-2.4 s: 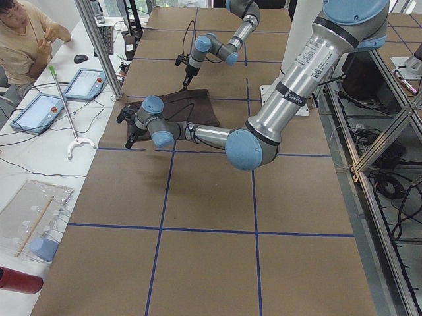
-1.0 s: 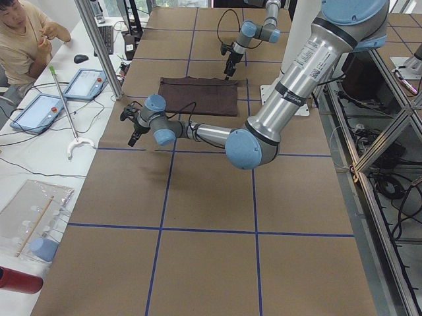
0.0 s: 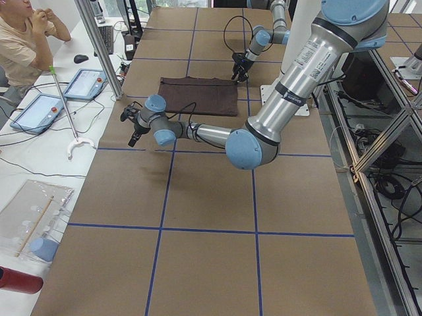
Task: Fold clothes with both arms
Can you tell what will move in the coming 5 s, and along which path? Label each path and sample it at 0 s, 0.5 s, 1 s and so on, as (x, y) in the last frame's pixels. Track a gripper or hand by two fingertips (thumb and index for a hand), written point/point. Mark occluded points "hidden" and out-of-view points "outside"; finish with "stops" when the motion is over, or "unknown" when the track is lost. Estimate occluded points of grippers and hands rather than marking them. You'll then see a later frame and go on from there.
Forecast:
hand on the left: (41, 13)/(45, 11) (44, 16)/(48, 14) (47, 18)/(51, 15) (49, 17)/(52, 15) (50, 17)/(53, 15) (47, 14)/(51, 12) (44, 12)/(48, 10) (42, 11)/(45, 9) (39, 10)/(43, 8) stops
hand on the right: (45, 13)/(41, 10) (48, 15)/(44, 13) (50, 16)/(47, 14) (52, 16)/(49, 14) (53, 16)/(51, 14) (52, 14)/(50, 13) (51, 13)/(48, 11) stops
robot's right gripper: (236, 84)/(232, 79) (235, 83)/(233, 80) (233, 81)/(233, 81) (233, 76)/(233, 76) (235, 75)/(235, 74) (235, 76)/(233, 70) (222, 76)/(220, 67) (217, 78)/(215, 68) (218, 79)/(215, 69) (215, 75)/(212, 64) (210, 65)/(207, 55)

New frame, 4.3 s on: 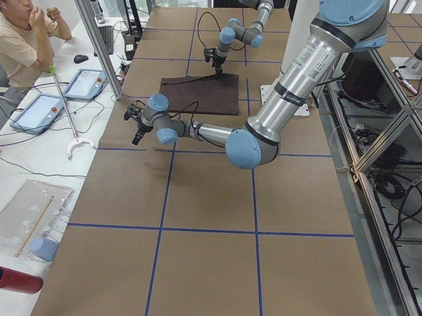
hand on the left: (38, 10)/(41, 8) (37, 10)/(40, 8) (39, 11)/(42, 9) (44, 13)/(48, 11) (50, 15)/(54, 13) (53, 17)/(58, 15) (55, 17)/(59, 16) (53, 18)/(57, 16) (51, 17)/(55, 16) stops
robot's left gripper: (135, 144)/(142, 131) (135, 143)/(142, 131) (135, 139)/(143, 127) (138, 135)/(146, 123) (139, 132)/(147, 119) (139, 131)/(147, 119) stops
robot's right gripper: (216, 77)/(213, 67) (212, 69)/(209, 59) (205, 62)/(202, 52) (194, 67)/(192, 57) (196, 74)/(193, 64) (200, 78)/(197, 67) (195, 74)/(192, 63) (186, 61)/(182, 51) (178, 61)/(175, 51) (180, 73)/(177, 63) (183, 76)/(180, 66)

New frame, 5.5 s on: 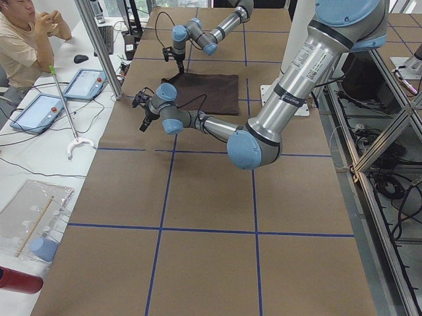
robot's left gripper: (142, 130)/(149, 117) (142, 129)/(150, 116) (156, 117)/(162, 104) (199, 107)/(202, 93) (226, 110)/(224, 97) (233, 114)/(231, 105) (234, 114)/(233, 106) (235, 114)/(234, 106) (235, 115)/(234, 106) (237, 114)/(236, 108) (238, 113)/(237, 108)
robot's right gripper: (181, 74)/(178, 64) (174, 64)/(171, 53) (174, 59)/(174, 51) (196, 55)/(199, 50) (215, 58)/(219, 54) stops

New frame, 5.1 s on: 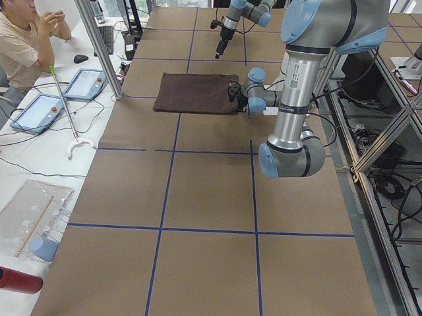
robot's left gripper: (238, 112)/(237, 108) (238, 108)/(238, 108) (237, 106)/(237, 106) stops
robot's right gripper: (217, 59)/(220, 55) (217, 59)/(221, 56) (223, 65)/(230, 63) (231, 75)/(238, 71) (229, 79)/(236, 75) (228, 82)/(235, 77) (229, 83)/(236, 78) (230, 84)/(236, 79) (231, 84)/(235, 81) (232, 84)/(234, 82) (231, 83)/(232, 83)

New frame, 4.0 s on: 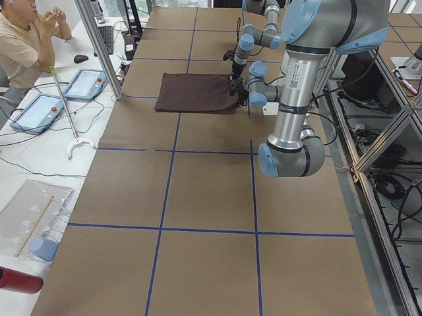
dark brown cloth: (198, 93) (198, 93) (198, 92) (198, 92) (201, 94) (203, 97) (205, 99) stops
robot's left gripper: (238, 103)/(238, 103) (238, 103)/(238, 103) (238, 103)/(238, 103) (240, 96)/(240, 95) (250, 79)/(250, 79) (232, 77)/(232, 76) (199, 82)/(199, 82) (184, 93)/(184, 93) (180, 103)/(180, 102) (179, 108)/(180, 101) (176, 110)/(179, 99)
robot's right gripper: (231, 84)/(235, 81) (232, 84)/(234, 82) (231, 83)/(231, 83) (231, 79)/(232, 79) (240, 62)/(241, 62) (231, 62)/(231, 62) (216, 70)/(216, 70) (203, 78)/(203, 78) (195, 82)/(195, 82) (190, 82)/(194, 79) (200, 80)/(205, 73)

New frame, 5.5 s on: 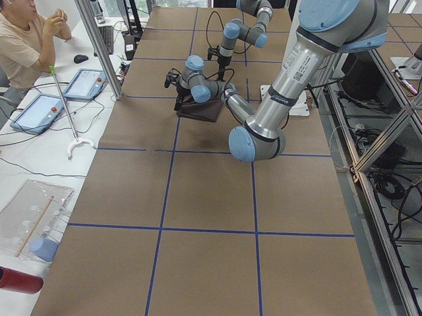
dark brown cloth: (204, 101) (204, 101) (204, 101) (203, 100) (201, 98) (200, 97) (199, 97) (197, 97) (195, 97) (192, 98) (186, 101)
hand on the right: (59, 14)/(57, 10) (59, 16)/(57, 12) (57, 16)/(55, 13) (55, 16)/(52, 13) (53, 16)/(50, 13) stops
robot's left gripper: (175, 110)/(179, 98) (176, 111)/(180, 99) (177, 112)/(180, 99) (177, 111)/(181, 98) (177, 110)/(181, 97) (178, 110)/(181, 98) (180, 110)/(182, 98) (186, 112)/(186, 101) (188, 108)/(187, 104) (174, 109)/(174, 109) (163, 114)/(163, 111)
robot's right gripper: (219, 84)/(219, 75) (219, 84)/(218, 75) (219, 83)/(219, 80) (215, 80)/(215, 80) (204, 74)/(204, 73) (198, 76)/(198, 75) (189, 72)/(192, 65) (185, 66)/(187, 58) stops

